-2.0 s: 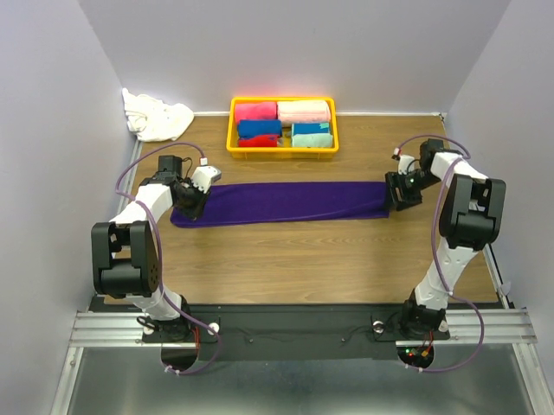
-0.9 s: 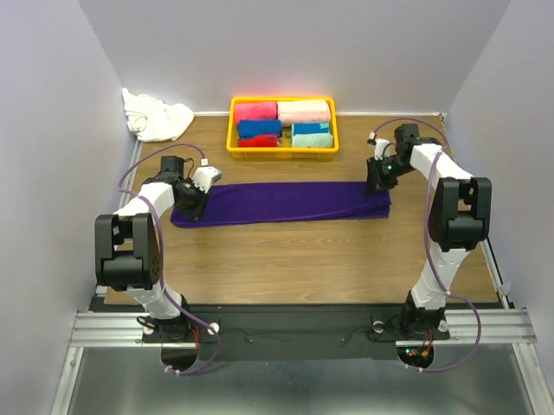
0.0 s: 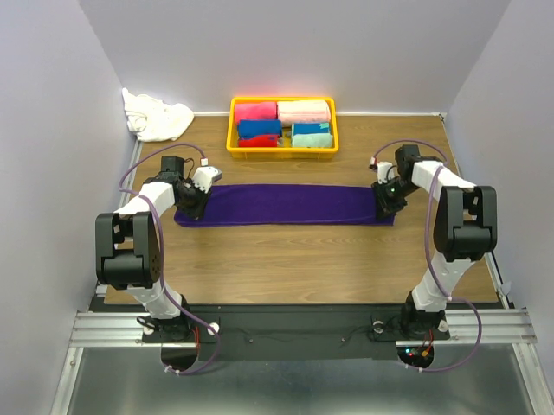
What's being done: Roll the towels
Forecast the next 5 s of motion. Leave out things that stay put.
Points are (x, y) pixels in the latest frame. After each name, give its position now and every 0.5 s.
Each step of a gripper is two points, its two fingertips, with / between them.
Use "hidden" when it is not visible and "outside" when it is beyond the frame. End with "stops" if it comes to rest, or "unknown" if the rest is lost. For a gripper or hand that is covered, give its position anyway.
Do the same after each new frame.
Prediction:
purple towel: (284, 205) (284, 205) (293, 206) (302, 206) (294, 207) (285, 207) (279, 207) stops
robot's left gripper: (201, 213)/(204, 215) (203, 212)/(206, 215) (202, 208)/(206, 211) (201, 199)/(206, 202) (202, 196)/(207, 200) (203, 196)/(209, 200) (201, 196)/(208, 200) (201, 196)/(208, 201) (218, 204)/(222, 208) stops
robot's right gripper: (377, 219)/(380, 218) (390, 204)/(403, 204) (387, 214)/(392, 215) (409, 212)/(409, 212) (381, 201)/(381, 201) (340, 207)/(340, 207) (315, 213)/(315, 213) (307, 210)/(316, 209) (361, 189)/(367, 189) (353, 209)/(360, 210) (352, 212)/(352, 212)

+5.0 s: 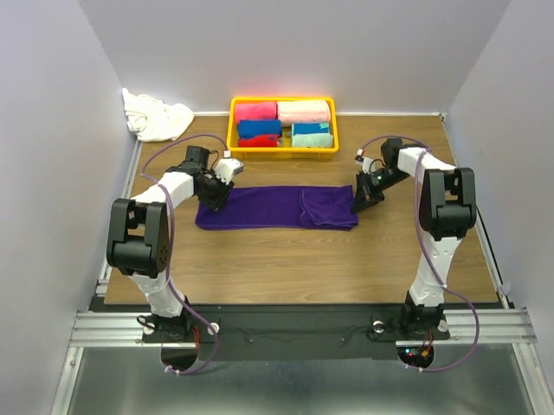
purple towel: (278, 207) (272, 207) (264, 207) (262, 207) (262, 207) (264, 207) (282, 213) (299, 218) (298, 218) (288, 227) (288, 227)
robot's left gripper: (220, 204)/(225, 208) (220, 202)/(225, 206) (218, 200)/(223, 204) (219, 201)/(224, 205) (220, 200)/(225, 203) (221, 201)/(226, 205) (240, 210)/(242, 213) (277, 185)/(279, 187) (260, 186)/(264, 193) (251, 187)/(256, 195) (264, 225)/(265, 245)
robot's right gripper: (352, 212)/(352, 212) (336, 202)/(336, 202) (304, 210)/(304, 210) (292, 208)/(300, 210) (310, 176)/(317, 174) (316, 189)/(321, 187) (331, 235)/(331, 235) (332, 230)/(341, 228) (327, 245)/(332, 245) (309, 271)/(315, 271) (314, 217)/(317, 216)

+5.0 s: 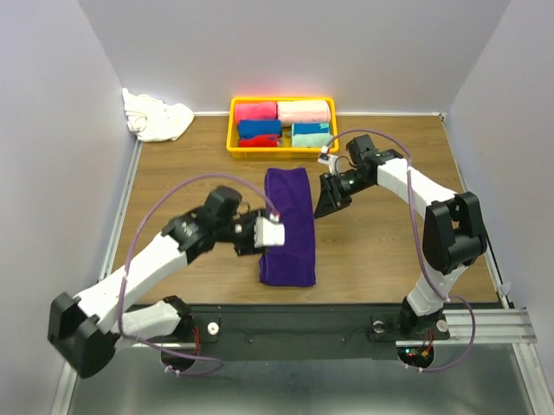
robot's left gripper: (264, 225)/(265, 245) (283, 276)/(275, 299) (283, 272)/(281, 281) (287, 281)/(286, 284) (290, 268)/(290, 270) (288, 269)/(288, 270) (289, 268)/(289, 268) (283, 258)/(283, 261) (233, 209)/(238, 216) (264, 247)/(263, 270) (287, 255)/(283, 272)
robot's right gripper: (314, 217)/(317, 216) (300, 256)/(300, 256) (303, 257)/(303, 257) (326, 170)/(345, 162) (342, 214)/(352, 194) (323, 259)/(326, 237) (296, 276)/(298, 255) (294, 270)/(294, 270) (296, 274)/(296, 274) (293, 271)/(293, 271) (291, 272)/(291, 272)

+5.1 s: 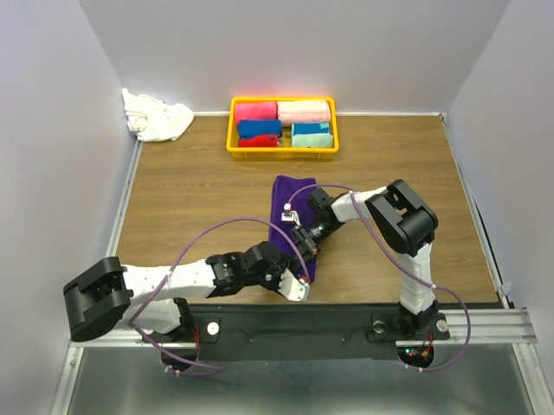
robot's left gripper: (286, 256)/(282, 273) (289, 261)/(284, 281) (289, 263)/(285, 280) (293, 271)/(292, 276) (297, 259)/(297, 263) (299, 259)/(300, 260) (295, 261)/(296, 261) (293, 260)/(294, 260) (270, 238)/(274, 244) (180, 145)/(203, 162) (208, 170)/(228, 193)
robot's right gripper: (291, 272)/(291, 272) (291, 272)/(291, 272) (292, 272)/(292, 272) (296, 251)/(302, 250) (335, 195)/(346, 184) (323, 253)/(329, 229) (301, 267)/(304, 241) (300, 266)/(301, 256) (299, 267)/(299, 266) (297, 268)/(297, 266) (294, 270)/(294, 268)

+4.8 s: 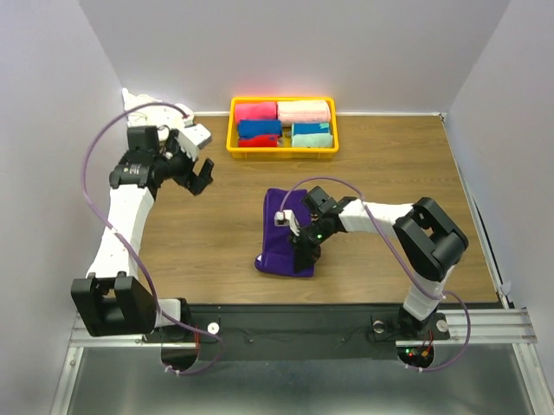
purple towel: (287, 233) (287, 234) (287, 236) (287, 238) (286, 239) (286, 235) (281, 233) (276, 232) (274, 236) (276, 245) (275, 249)
robot's left gripper: (193, 160)/(213, 179) (247, 181)/(261, 212) (281, 256)/(277, 286) (285, 255)/(281, 279) (285, 266)/(284, 273) (285, 258)/(284, 263) (281, 252)/(281, 255) (277, 254)/(277, 256) (273, 252)/(273, 256) (245, 216)/(248, 227) (223, 199)/(231, 223)
robot's right gripper: (294, 271)/(294, 269) (295, 269)/(295, 268) (296, 271)/(297, 271) (297, 271)/(297, 271) (298, 259)/(302, 258) (317, 204)/(327, 194) (321, 230)/(330, 212) (294, 266)/(294, 240) (288, 254)/(288, 254) (290, 271)/(290, 270) (284, 271)/(285, 271)

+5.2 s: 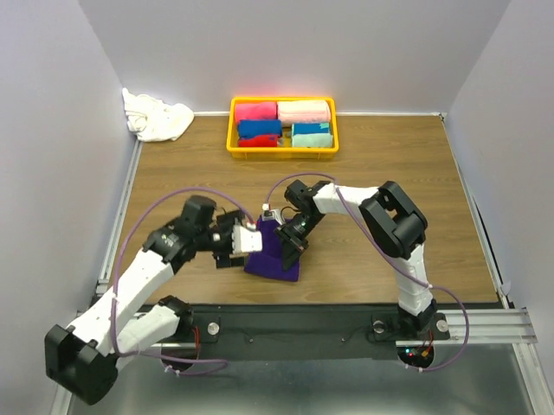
robot's left gripper: (243, 227)/(244, 257) (269, 250)/(263, 278) (270, 265)/(269, 267) (267, 259)/(267, 261) (272, 254)/(272, 256) (271, 250)/(272, 251) (271, 249)/(271, 249) (253, 219)/(256, 226) (222, 198)/(230, 217) (258, 242)/(257, 270) (272, 252)/(269, 267)
robot's right gripper: (283, 271)/(284, 270) (286, 270)/(287, 270) (288, 262)/(291, 264) (295, 244)/(302, 247) (319, 210)/(327, 200) (291, 256)/(295, 227) (282, 257)/(281, 243) (282, 262)/(282, 254) (285, 262)/(286, 258) (290, 267)/(291, 266) (290, 265)/(291, 265)

